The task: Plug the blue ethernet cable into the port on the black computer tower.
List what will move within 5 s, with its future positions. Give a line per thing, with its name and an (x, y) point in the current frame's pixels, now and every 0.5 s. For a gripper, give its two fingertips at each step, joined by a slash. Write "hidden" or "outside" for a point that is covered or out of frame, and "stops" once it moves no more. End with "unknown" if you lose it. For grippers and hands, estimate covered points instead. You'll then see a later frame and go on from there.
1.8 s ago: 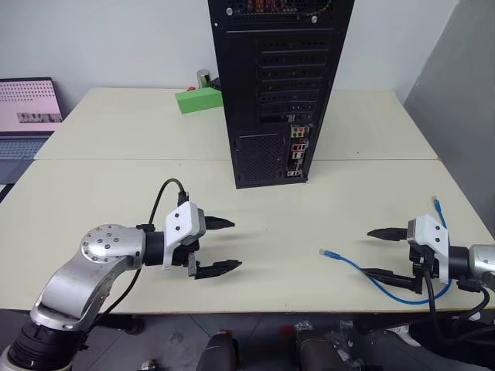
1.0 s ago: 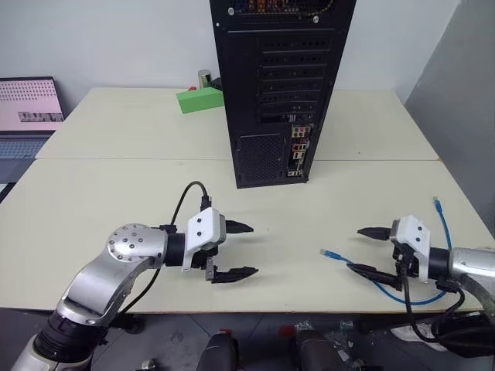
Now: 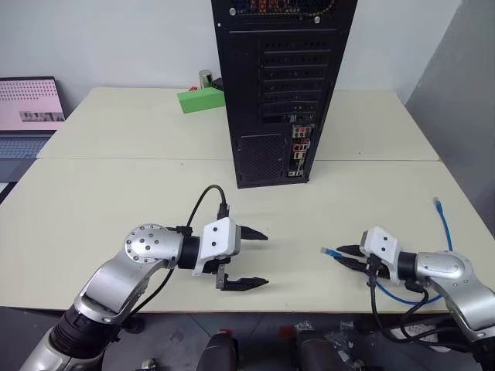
blue ethernet cable: (404, 262) (384, 253) (367, 250) (366, 250) (365, 250) (360, 249) (357, 245) (357, 242) stops
left gripper: (268, 239)/(269, 281) (277, 229)/(278, 269) (280, 225)/(280, 262) (281, 232)/(280, 255) (281, 238)/(281, 247) (277, 236)/(276, 244) (275, 228)/(273, 237) (277, 223)/(274, 231) (277, 220)/(275, 229) (274, 214)/(272, 228) (262, 199)/(265, 230)
right gripper: (336, 249)/(333, 257) (309, 237)/(307, 243) (289, 237)/(288, 243) (288, 236)/(287, 246) (287, 235)/(286, 250) (304, 226)/(300, 249) (295, 220)/(289, 242) (282, 220)/(277, 237) (277, 221)/(275, 230) (275, 220)/(274, 225) (281, 215)/(281, 220)

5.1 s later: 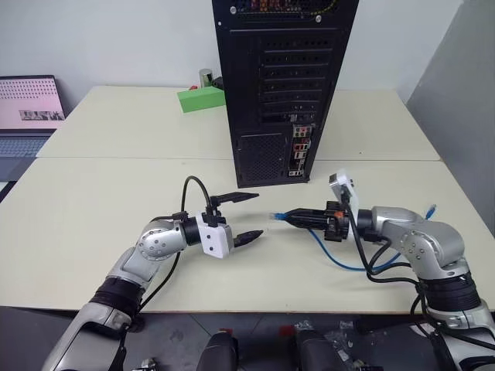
blue ethernet cable: (358, 240) (367, 226) (360, 216) (353, 210) stops
left gripper: (259, 195)/(264, 231) (236, 179)/(258, 207) (236, 167)/(262, 189) (234, 165)/(260, 187) (238, 165)/(266, 185) stops
right gripper: (284, 214)/(283, 219) (301, 186)/(299, 191) (304, 166)/(301, 170) (301, 154)/(298, 158) stops

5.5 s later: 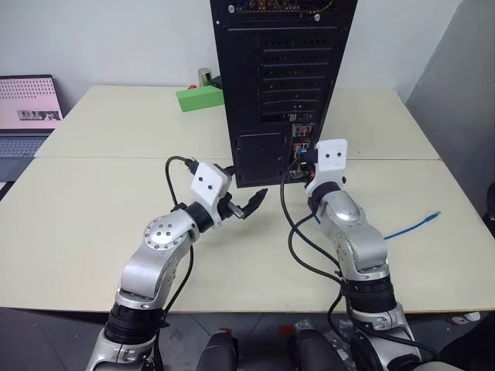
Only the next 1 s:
blue ethernet cable: (352, 210) (345, 210) (340, 207)
right gripper: (305, 152)/(300, 157) (306, 151)/(290, 156) (304, 148)/(283, 153)

